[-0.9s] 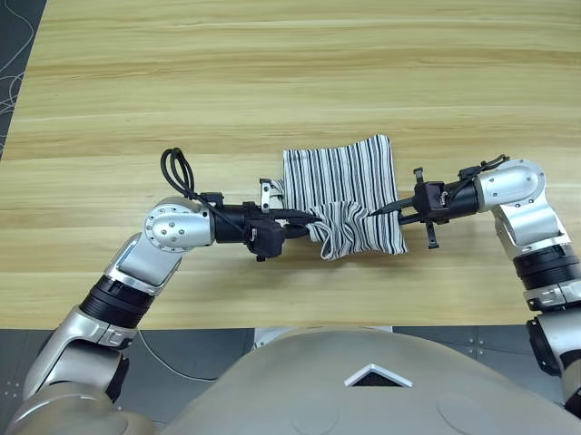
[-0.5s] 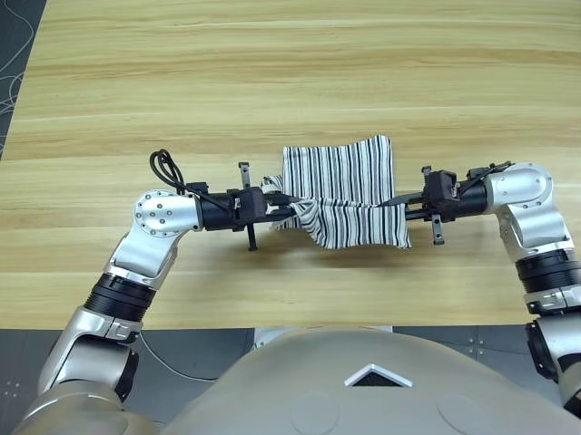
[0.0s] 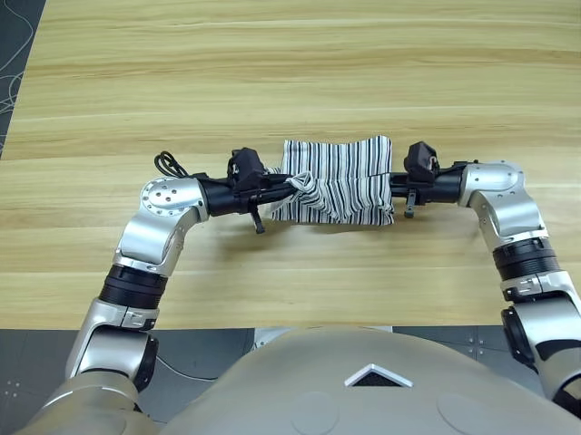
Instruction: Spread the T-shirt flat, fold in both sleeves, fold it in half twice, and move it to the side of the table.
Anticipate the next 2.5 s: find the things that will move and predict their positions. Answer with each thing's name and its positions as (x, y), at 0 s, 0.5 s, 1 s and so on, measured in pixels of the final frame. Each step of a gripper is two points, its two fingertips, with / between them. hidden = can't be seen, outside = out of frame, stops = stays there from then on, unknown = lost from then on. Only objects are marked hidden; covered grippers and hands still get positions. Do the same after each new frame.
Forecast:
black and white striped T-shirt: (336, 182) (328, 171) (328, 171) (339, 165) (525, 148) (536, 147)
left gripper: (298, 178)/(298, 187) (265, 157)/(266, 160) (175, 119)/(198, 120) (124, 84)/(154, 82) (98, 61)/(121, 55) (118, 36)/(146, 35)
right gripper: (369, 178)/(370, 183) (367, 161)/(374, 153) (349, 130)/(366, 107) (343, 129)/(361, 107) (539, 136)/(550, 127) (472, 93)/(500, 84)

